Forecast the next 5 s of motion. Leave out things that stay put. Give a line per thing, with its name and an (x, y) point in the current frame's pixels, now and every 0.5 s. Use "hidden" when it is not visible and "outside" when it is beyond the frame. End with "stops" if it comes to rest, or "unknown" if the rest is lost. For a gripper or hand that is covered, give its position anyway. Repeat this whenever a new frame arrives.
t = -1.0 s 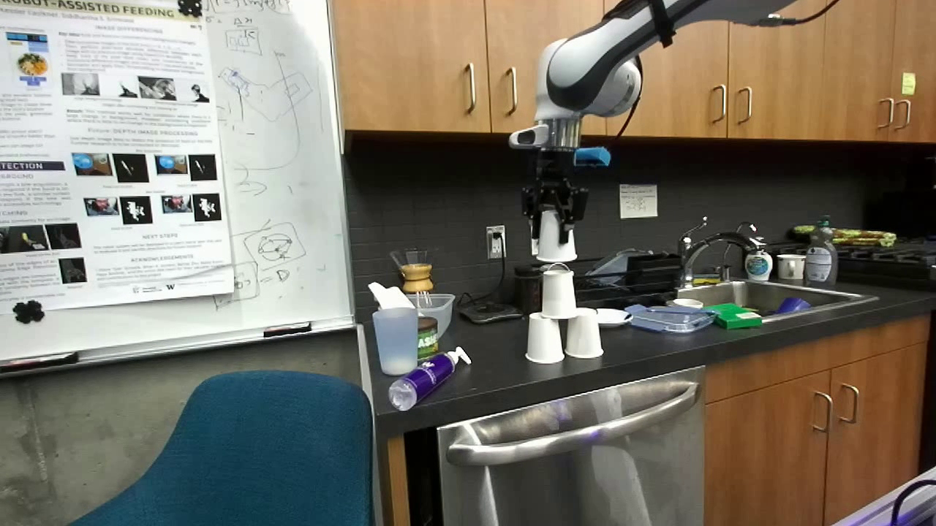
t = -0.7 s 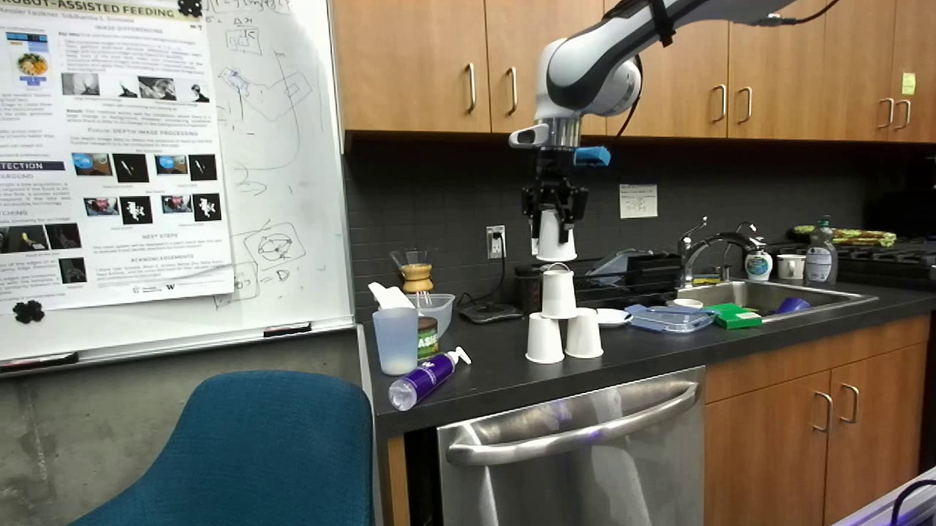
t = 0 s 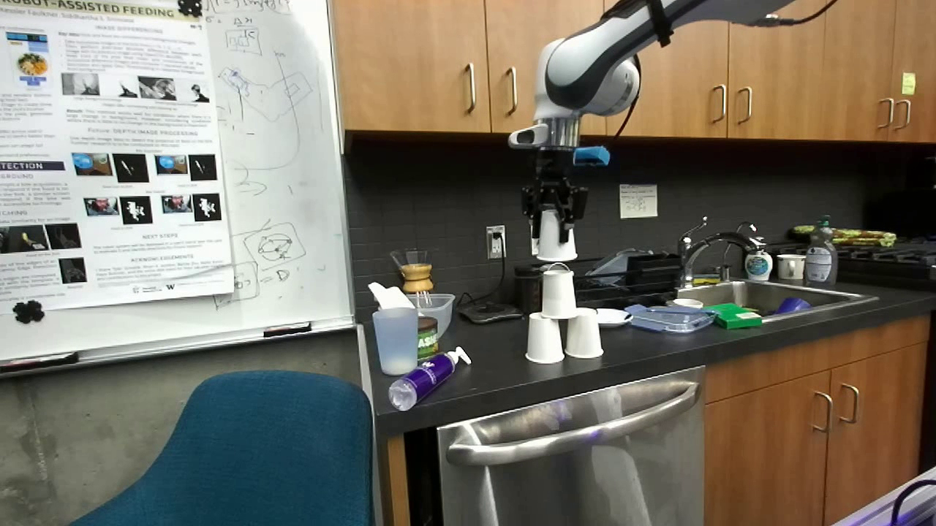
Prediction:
white paper cup: (556, 237) (556, 237) (554, 240) (554, 240) (554, 241) (554, 241) (554, 241) (556, 250) (558, 264) (559, 273) (559, 277)

